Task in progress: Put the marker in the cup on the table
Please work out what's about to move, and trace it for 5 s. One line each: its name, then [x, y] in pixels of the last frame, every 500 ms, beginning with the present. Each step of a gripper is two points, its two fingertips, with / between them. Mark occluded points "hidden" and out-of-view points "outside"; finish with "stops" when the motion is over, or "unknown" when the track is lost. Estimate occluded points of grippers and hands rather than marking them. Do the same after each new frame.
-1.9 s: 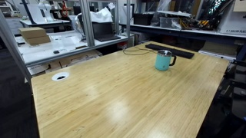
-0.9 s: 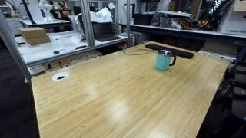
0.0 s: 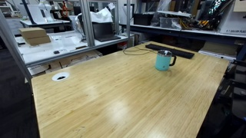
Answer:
black robot gripper: outside outside [181, 15]/[199, 16] [173, 17]/[192, 19] [164, 20]/[184, 21] [157, 24]/[178, 25] [155, 30]/[176, 31] [155, 35]/[175, 36] [155, 36]/[176, 37] [155, 38]/[175, 40] [158, 45]/[172, 47]

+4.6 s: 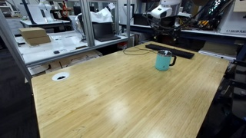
black and white marker: [163, 59] [163, 59] [163, 59] [163, 59] [163, 59] [163, 57] [163, 49] [169, 42] [176, 43] [174, 54] [174, 62]
black robot gripper: [155, 39]/[175, 41] [158, 47]/[172, 49] [160, 52]/[171, 53] [161, 53]/[170, 54] [163, 53]/[169, 54] [164, 51]/[167, 52] [164, 43]/[167, 44] [170, 36]/[174, 37] [177, 37]/[181, 38] [176, 49]/[179, 51] [173, 56]/[178, 58]

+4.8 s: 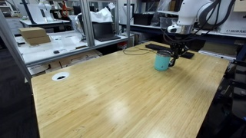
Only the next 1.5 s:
black and white marker: [173, 60] [175, 64] [180, 68] [186, 71]
black robot gripper: [175, 57]/[178, 58] [170, 56]/[179, 58] [171, 52]/[182, 55] [173, 47]/[187, 50]

